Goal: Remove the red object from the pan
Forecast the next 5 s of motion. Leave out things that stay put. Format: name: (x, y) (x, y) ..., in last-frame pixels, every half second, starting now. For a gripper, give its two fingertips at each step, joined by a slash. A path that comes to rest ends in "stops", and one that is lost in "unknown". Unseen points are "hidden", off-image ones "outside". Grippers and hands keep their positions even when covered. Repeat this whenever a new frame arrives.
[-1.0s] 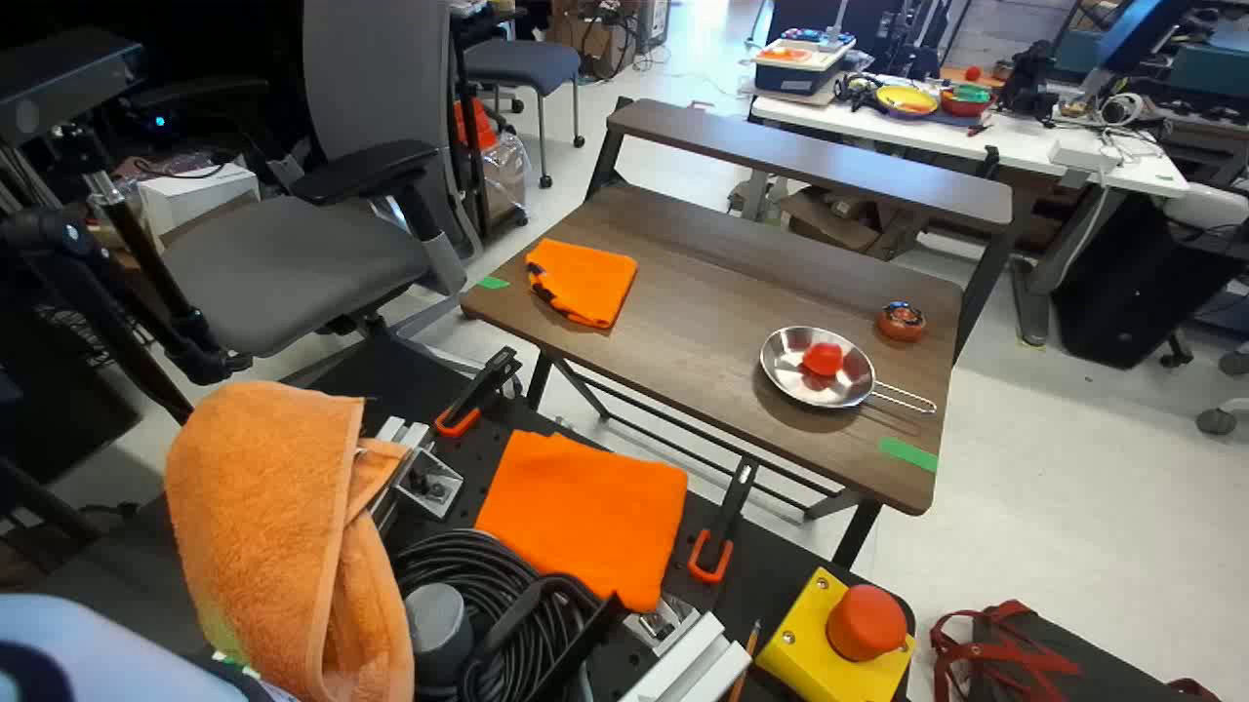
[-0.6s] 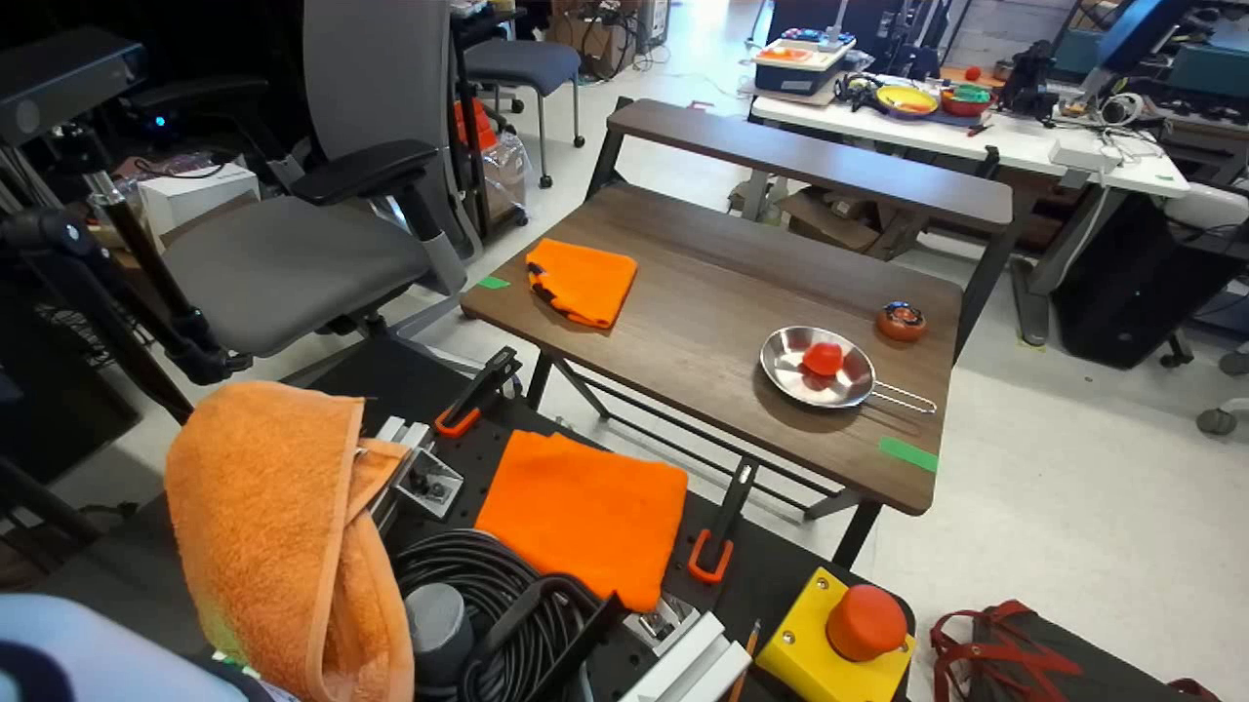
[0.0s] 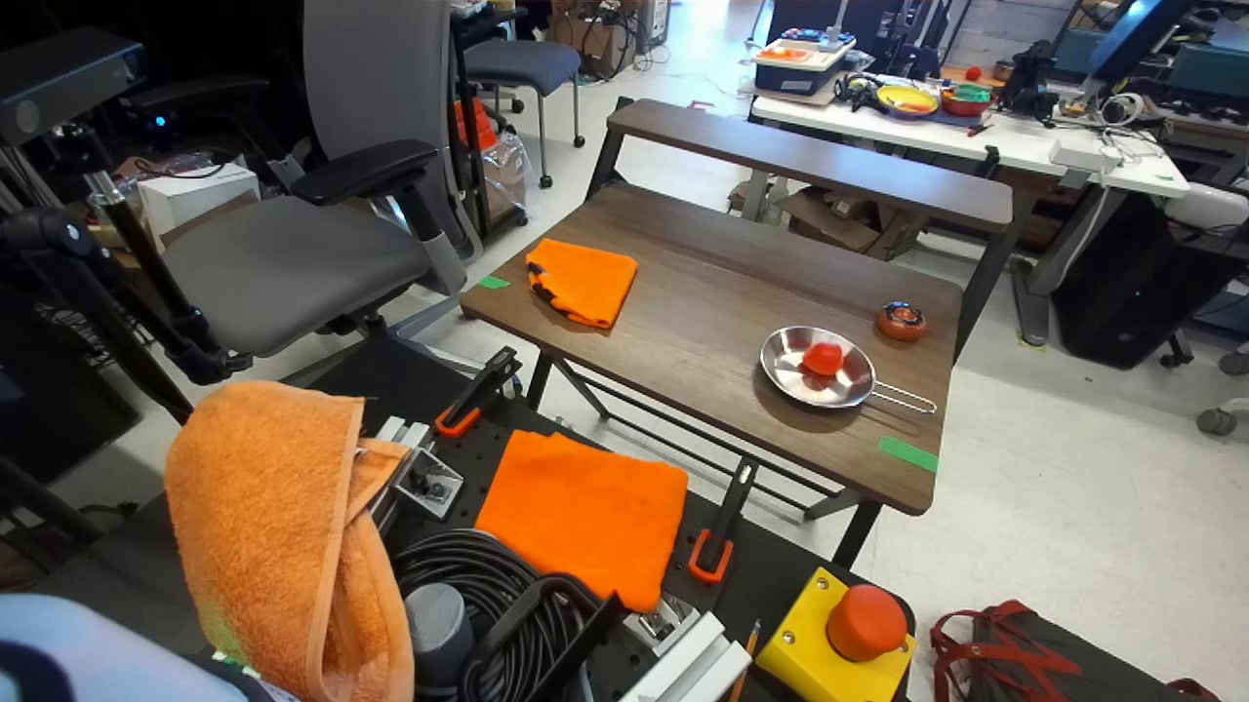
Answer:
red toy tomato: (824, 359) (824, 359) (824, 359) (824, 359) (824, 359) (824, 359) (824, 359) (824, 359) (822, 357) (821, 344) (806, 281)
gripper: (1109, 72)/outside (1060, 174)/(876, 89) (993, 224)/(870, 157) (961, 257)/(866, 203) (925, 293)/(853, 245) (899, 307)/(840, 261) (878, 337)/(826, 292) (854, 367)/(806, 323) (842, 376)/(811, 345) (836, 376)/(814, 353) (822, 303)/(794, 279)

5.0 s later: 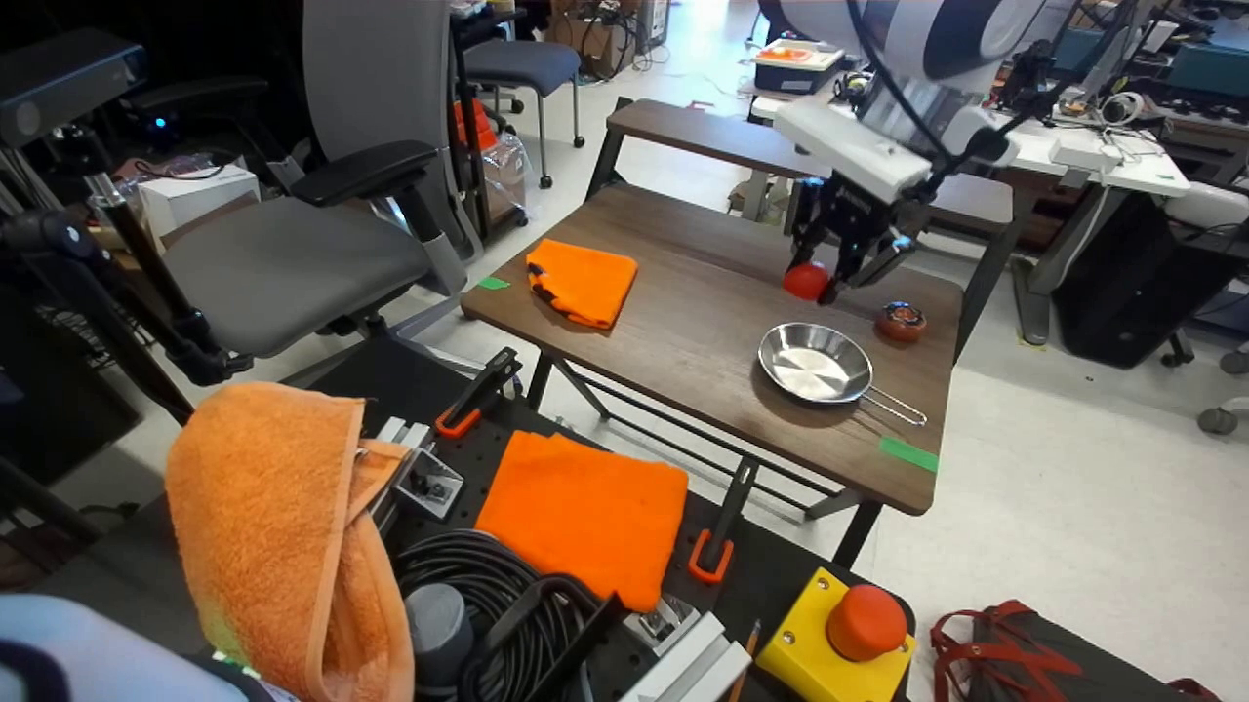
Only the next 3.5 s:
red toy tomato: (806, 281) (781, 153) (753, 164) (745, 207) (739, 248) (748, 271) stops
gripper: (822, 303)/(794, 279) (799, 171)/(771, 150) (768, 186)/(745, 166) (742, 233)/(724, 215) (752, 265)/(734, 249) (762, 291)/(744, 276) (777, 274)/(735, 251) unknown

